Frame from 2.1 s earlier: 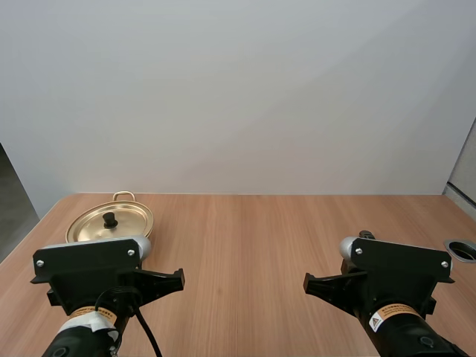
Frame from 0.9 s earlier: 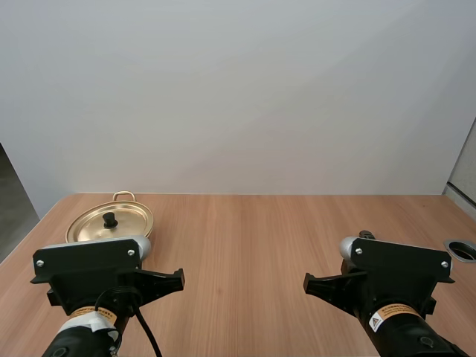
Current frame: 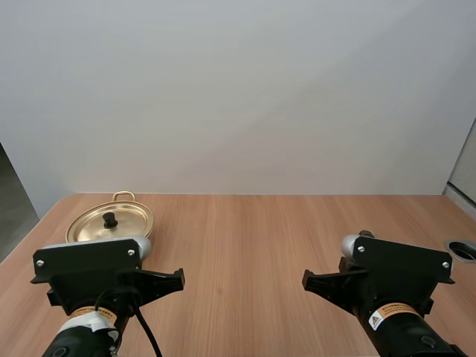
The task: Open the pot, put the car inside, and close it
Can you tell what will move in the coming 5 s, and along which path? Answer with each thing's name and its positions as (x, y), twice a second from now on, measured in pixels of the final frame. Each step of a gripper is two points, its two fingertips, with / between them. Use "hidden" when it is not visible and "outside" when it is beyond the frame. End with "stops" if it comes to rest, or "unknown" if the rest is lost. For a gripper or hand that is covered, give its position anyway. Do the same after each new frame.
gold pot lid with black knob: (109, 226) (109, 226) (109, 226) (109, 226) (109, 226) (109, 226) (109, 226) (109, 226) (109, 226) (107, 220) (103, 210)
robot's left gripper: (138, 255)/(138, 255) (143, 249)/(143, 249) (121, 223)/(121, 223) (87, 178)/(87, 178) (75, 139)/(75, 139) (83, 143)/(100, 149) (80, 147)/(123, 162) (82, 202)/(123, 211) (95, 202)/(133, 210) (99, 217)/(133, 227) (109, 223)/(124, 227)
robot's right gripper: (348, 266)/(348, 266) (362, 242)/(362, 242) (366, 232)/(366, 232) (404, 196)/(404, 196) (390, 187)/(390, 187) (387, 149)/(395, 146) (378, 191)/(416, 175) (376, 193)/(415, 179) (381, 197)/(420, 183) stops

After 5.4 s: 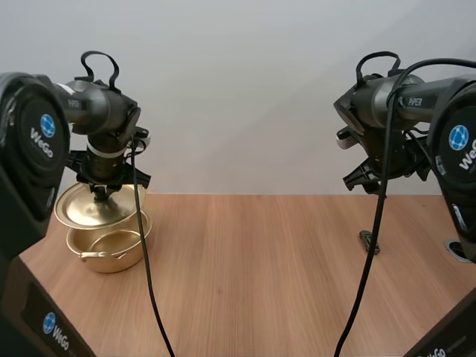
gold pot lid with black knob: (100, 202) (94, 190) (89, 179) (83, 168) (85, 169) (79, 160) (58, 141) (32, 114) (19, 116) (9, 115) (9, 114)
small dark toy car: (369, 242) (369, 242) (369, 242) (369, 242) (369, 242) (368, 232) (337, 205) (252, 195) (182, 202) (145, 226) (133, 228)
robot's left gripper: (98, 187)/(113, 192) (83, 134)/(102, 139) (74, 144)/(94, 149) (78, 147)/(97, 151) (80, 147)/(99, 152) (79, 146)/(98, 151) (49, 106)/(73, 112) (0, 92)/(32, 98) outside/(23, 96) outside/(12, 97) outside/(7, 93)
robot's right gripper: (384, 194)/(423, 177) (363, 215)/(401, 212) (352, 239)/(387, 238) (365, 232)/(401, 229) (360, 253)/(395, 252) (366, 250)/(382, 250) (347, 197)/(362, 197) (239, 195)/(251, 193) (172, 201)/(184, 193) (125, 230)/(136, 219) (97, 221)/(109, 211)

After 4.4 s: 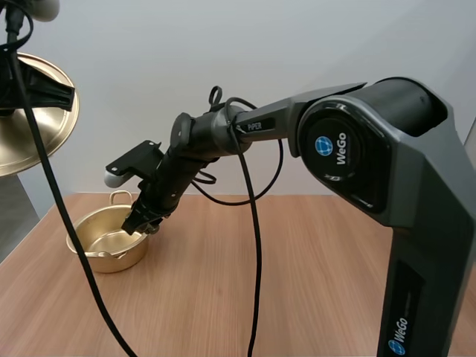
gold pot lid with black knob: (9, 115) (9, 114) (9, 114) (13, 118) (30, 141) (47, 164) (68, 188) (102, 216) (107, 216) (104, 224) (105, 227)
small dark toy car: (147, 225) (135, 227) (123, 229) (114, 231) (117, 234) (120, 236) (123, 238) hidden (123, 238) hidden hidden
robot's left gripper: outside/(9, 96) outside/(7, 94) outside/(7, 93) outside/(7, 93) outside/(7, 94) outside/(9, 99) (65, 170)/(86, 177) (102, 197)/(119, 201) (103, 198)/(119, 202) (98, 210)/(113, 214) (103, 212)/(118, 216)
robot's right gripper: (135, 229)/(146, 219) (101, 219)/(113, 208) (103, 235)/(113, 226) (104, 232)/(116, 223) (93, 214)/(117, 195) (175, 181)/(175, 180) (253, 109)/(253, 109) outside outside outside outside

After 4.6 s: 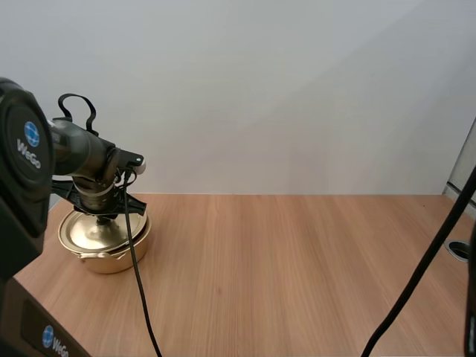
robot's left gripper: (99, 210)/(114, 214) (107, 214)/(122, 218) (109, 222)/(124, 225) (111, 226)/(125, 229) (95, 207)/(129, 218) (90, 128)/(94, 129) (65, 74)/(65, 74) (103, 118)/(103, 118) (123, 198)/(123, 198) (133, 254)/(133, 254) (135, 254)/(135, 254)
robot's right gripper: outside outside outside outside outside outside (374, 66)/(374, 66) (356, 130)/(356, 130) (317, 199)/(317, 199) (327, 219)/(327, 219) (346, 240)/(346, 240)

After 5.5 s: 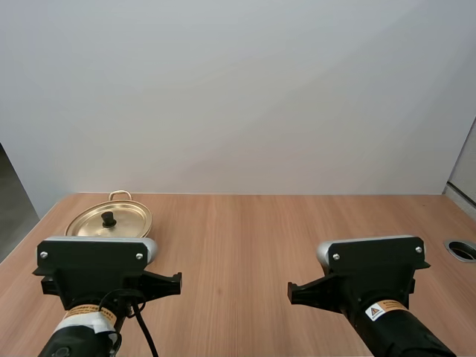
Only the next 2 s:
robot's right gripper: (329, 262)/(329, 262) (326, 266)/(326, 266) (333, 264)/(333, 264) (342, 265)/(342, 265) (344, 264)/(344, 264)

